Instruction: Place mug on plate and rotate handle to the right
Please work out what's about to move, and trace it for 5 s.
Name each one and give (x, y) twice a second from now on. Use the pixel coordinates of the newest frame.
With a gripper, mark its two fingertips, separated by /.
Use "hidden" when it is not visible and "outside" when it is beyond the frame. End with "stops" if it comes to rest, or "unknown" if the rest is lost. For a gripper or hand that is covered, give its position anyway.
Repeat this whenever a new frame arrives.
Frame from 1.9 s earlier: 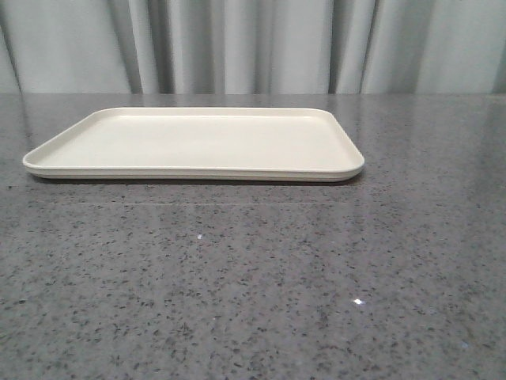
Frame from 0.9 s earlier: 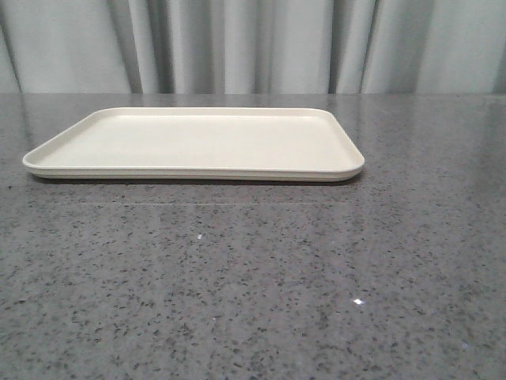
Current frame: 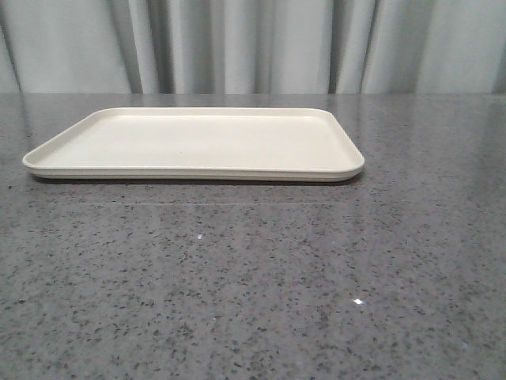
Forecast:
white smiley mug with black handle: hidden hidden hidden hidden (184, 50) (187, 87) (194, 85) (194, 85) (189, 100) (187, 106) (188, 106)
left gripper: outside outside outside outside (147, 31)/(157, 31) (150, 69)/(161, 69) (157, 66)/(167, 66) (157, 66)/(167, 66) (152, 82)/(162, 82) (150, 88)/(161, 88) (151, 88)/(161, 88)

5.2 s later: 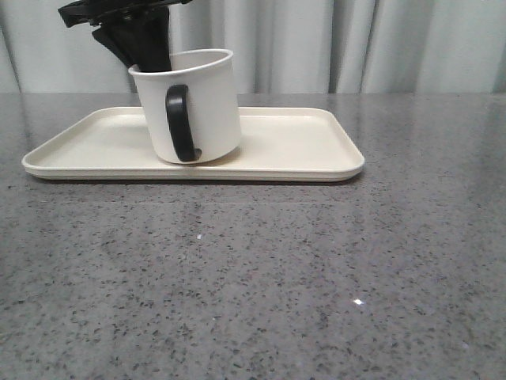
left gripper: (151, 88)/(161, 88) (153, 88)/(164, 88) (145, 92)/(172, 89) outside outside outside outside outside outside outside outside

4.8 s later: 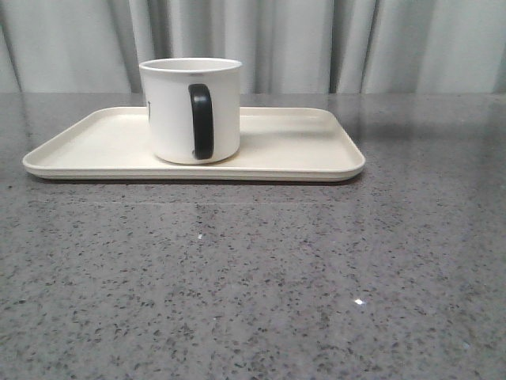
white smiley mug with black handle: (193, 110) (193, 110) (193, 110) (193, 110) (192, 110) (192, 111) (193, 98) (198, 67) (202, 35) (217, 34) (212, 71)
right gripper: outside (216, 16)/(251, 21) (218, 39)/(254, 42) (215, 68)/(250, 71) (216, 76)/(244, 78) (216, 83)/(237, 86) (215, 75)/(231, 77) (212, 44)/(227, 45) (209, 12)/(222, 12) (214, 9)/(225, 8) (203, 45)/(213, 43)

